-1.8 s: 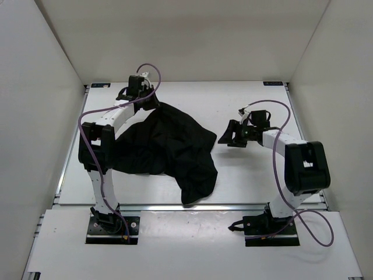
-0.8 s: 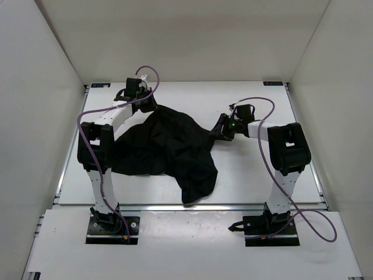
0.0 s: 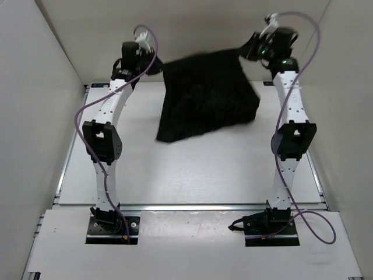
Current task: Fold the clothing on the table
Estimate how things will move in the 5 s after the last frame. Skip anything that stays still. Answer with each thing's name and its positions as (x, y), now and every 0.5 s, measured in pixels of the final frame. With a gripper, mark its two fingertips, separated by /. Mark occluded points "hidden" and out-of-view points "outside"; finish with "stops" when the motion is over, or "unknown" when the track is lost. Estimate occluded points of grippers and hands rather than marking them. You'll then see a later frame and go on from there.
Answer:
black pleated skirt: (205, 95) (194, 105) (194, 136) (194, 160) (192, 168) (190, 177) (186, 186) (185, 188) (186, 182) (188, 163) (190, 150)
robot's left gripper: (165, 65)/(165, 65) (163, 106)/(163, 106) (157, 165)/(157, 165) (165, 120)/(165, 120) (163, 87)/(163, 87) (147, 166)/(163, 168) (153, 168)/(166, 170) (154, 171)/(154, 171) (155, 166)/(155, 166) (162, 135)/(162, 135) (153, 115)/(161, 114)
robot's right gripper: (237, 50)/(237, 50) (237, 123)/(237, 123) (228, 171)/(228, 171) (237, 121)/(237, 121) (246, 95)/(246, 95) (230, 166)/(238, 165) (225, 168)/(232, 167) (226, 180)/(226, 180) (224, 169)/(224, 169) (220, 136)/(220, 136) (241, 103)/(243, 104)

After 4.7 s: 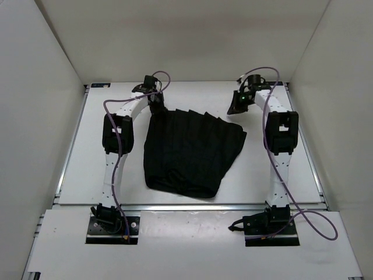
black pleated skirt: (190, 150) (190, 150) (189, 150) (189, 150) (189, 150) (190, 143) (201, 112) (192, 132) (184, 146) (182, 105) (189, 119)
robot's left gripper: (165, 114)/(165, 114) (146, 114)/(163, 111) (141, 171)/(156, 167) (142, 181)/(153, 176) (145, 178)/(153, 174) (150, 174)/(150, 174) (163, 95)/(163, 95) (157, 134)/(157, 134) (152, 145)/(152, 145) (155, 105)/(155, 105) (157, 128)/(157, 128)
robot's right gripper: (228, 113)/(228, 113) (230, 109)/(239, 109) (223, 173)/(231, 174) (217, 186)/(225, 189) (211, 189)/(215, 191) (218, 178)/(218, 178) (238, 93)/(238, 93) (233, 143)/(233, 143) (227, 144)/(227, 144) (224, 92)/(224, 92) (237, 124)/(237, 124)

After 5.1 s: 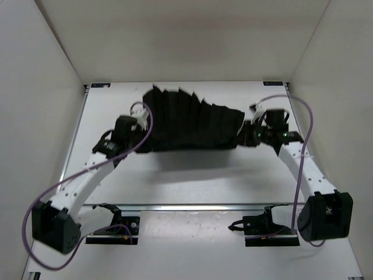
black pleated skirt: (190, 122) (187, 135) (184, 123) (184, 121) (184, 121) (184, 121) (195, 126) (206, 135) (193, 141) (185, 145) (183, 146)
robot's left gripper: (156, 145)/(156, 145) (153, 135)/(154, 135) (137, 112)/(152, 106) (139, 130)/(157, 127) (136, 128)/(153, 126) (141, 129)/(154, 127) (160, 131)/(161, 131) (183, 150)/(184, 150) (174, 156)/(175, 156) (176, 158)/(177, 158) (172, 157)/(174, 157)
robot's right gripper: (234, 142)/(234, 142) (225, 135)/(225, 135) (224, 100)/(236, 102) (224, 127)/(238, 128) (222, 120)/(234, 122) (218, 120)/(222, 120) (225, 125)/(225, 125) (216, 117)/(216, 117) (208, 119)/(208, 119) (178, 133)/(178, 133) (173, 139)/(179, 140)

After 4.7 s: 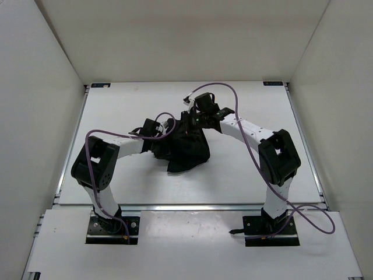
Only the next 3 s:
robot's left gripper: (175, 159)/(176, 158) (167, 152)/(173, 150) (160, 139)/(166, 136) (168, 149)/(171, 148) (171, 161)/(173, 160) (150, 130)/(168, 129) (127, 150)/(147, 149)
robot's right gripper: (174, 139)/(174, 139) (183, 126)/(190, 128) (190, 150)/(190, 150) (177, 159)/(177, 159) (201, 126)/(204, 126) (200, 126)/(212, 124) (202, 145)/(211, 142)

